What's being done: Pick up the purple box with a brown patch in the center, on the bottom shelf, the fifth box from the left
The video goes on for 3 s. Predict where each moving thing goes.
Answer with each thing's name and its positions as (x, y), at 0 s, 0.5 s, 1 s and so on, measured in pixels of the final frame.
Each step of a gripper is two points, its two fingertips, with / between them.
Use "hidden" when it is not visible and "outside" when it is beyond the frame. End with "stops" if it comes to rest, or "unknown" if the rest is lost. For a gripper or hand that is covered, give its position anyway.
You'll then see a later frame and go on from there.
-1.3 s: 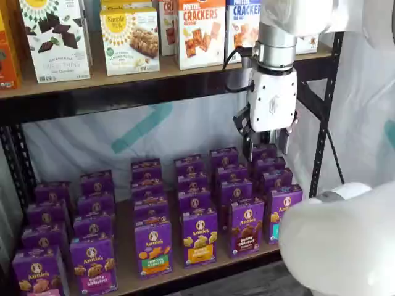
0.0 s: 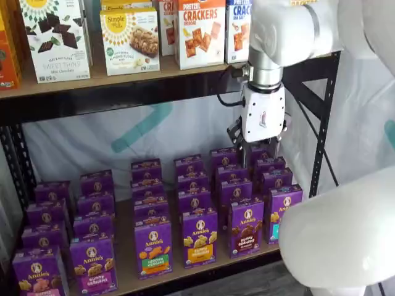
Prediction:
white gripper with black fingers: (244, 167)/(275, 160) (242, 183)/(272, 177) (240, 199)/(270, 193) (239, 213)/(267, 207) (239, 222)/(267, 216) (237, 226)/(264, 220) (234, 230)/(261, 224)

